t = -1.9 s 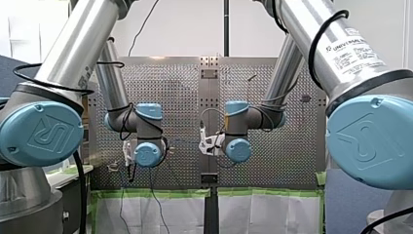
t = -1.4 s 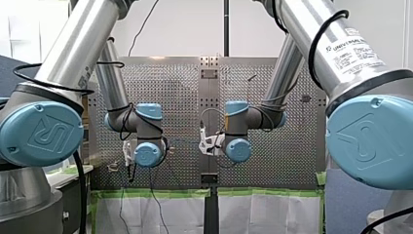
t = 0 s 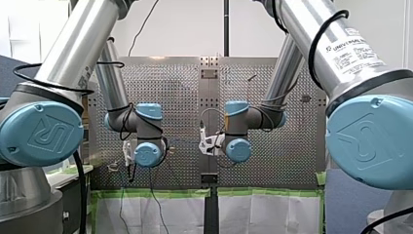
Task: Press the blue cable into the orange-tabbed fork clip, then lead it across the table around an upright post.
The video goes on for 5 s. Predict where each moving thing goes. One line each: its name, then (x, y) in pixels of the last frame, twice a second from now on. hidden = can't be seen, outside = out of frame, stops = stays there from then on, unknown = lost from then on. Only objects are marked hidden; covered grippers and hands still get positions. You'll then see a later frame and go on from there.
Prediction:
robot's left gripper: (162, 143) (162, 143) (162, 143) (162, 143) (162, 143) (161, 148) (161, 149) (161, 149) (160, 150) (158, 141) (159, 133)
robot's right gripper: (221, 138) (221, 138) (221, 138) (221, 138) (221, 138) (222, 144) (223, 160) (223, 160) (224, 160) (224, 141) (219, 129)

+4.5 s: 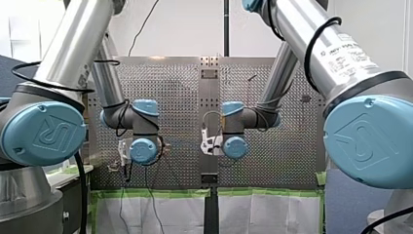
blue cable: (150, 192) (152, 187) (150, 192) (143, 198) stops
robot's left gripper: (158, 141) (159, 133) (158, 144) (148, 158) (144, 156) (147, 164) (147, 164) (147, 161) stops
robot's right gripper: (224, 141) (219, 129) (215, 141) (212, 154) (214, 169) (217, 166) (218, 166) (219, 165) (225, 164) (228, 162) (229, 162)

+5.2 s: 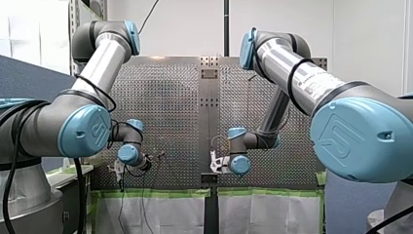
blue cable: (143, 200) (148, 199) stops
robot's left gripper: (147, 165) (146, 170) (149, 161) (154, 160) (155, 159) (154, 159) (156, 160) (169, 155) (181, 155) stops

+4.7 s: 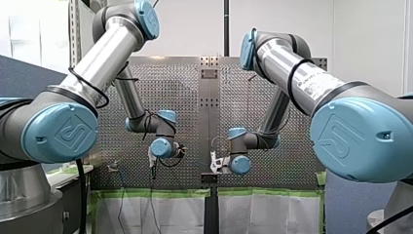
blue cable: (150, 197) (150, 197) (150, 197) (150, 197) (150, 197) (150, 197) (149, 197) (149, 197) (149, 195) (152, 191) (155, 182)
robot's left gripper: (181, 151) (179, 157) (176, 154) (173, 154) (174, 152) (175, 161) (179, 156) (181, 157) (179, 157) (184, 151) (188, 136)
robot's right gripper: (229, 163) (229, 163) (228, 164) (228, 164) (228, 163) (228, 163) (228, 164) (229, 164) (229, 165) (231, 155) (230, 135)

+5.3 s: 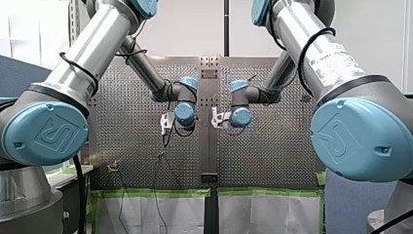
blue cable: (155, 176) (157, 166) (160, 157) (162, 151) (164, 149) (165, 147) (166, 147) stops
robot's left gripper: (190, 125) (190, 103) (190, 86) (194, 75) (200, 67) (212, 71) (220, 70) (225, 65) (229, 68) (230, 77) (230, 86)
robot's right gripper: (230, 121) (229, 98) (231, 68) (237, 58) (251, 52) (265, 52) (271, 53) (277, 58) (284, 65) (289, 68) (289, 78)

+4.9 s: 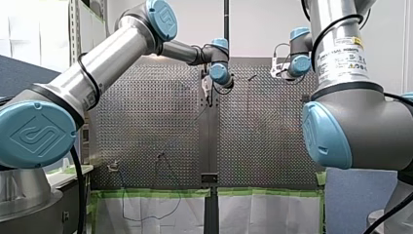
robot's left gripper: (230, 83) (228, 91) (228, 91) (227, 91) (233, 84) (243, 77) (246, 76) (251, 74) (249, 75) (246, 70) (237, 61)
robot's right gripper: (290, 75) (288, 86) (286, 93) (290, 98) (294, 99) (295, 103) stops

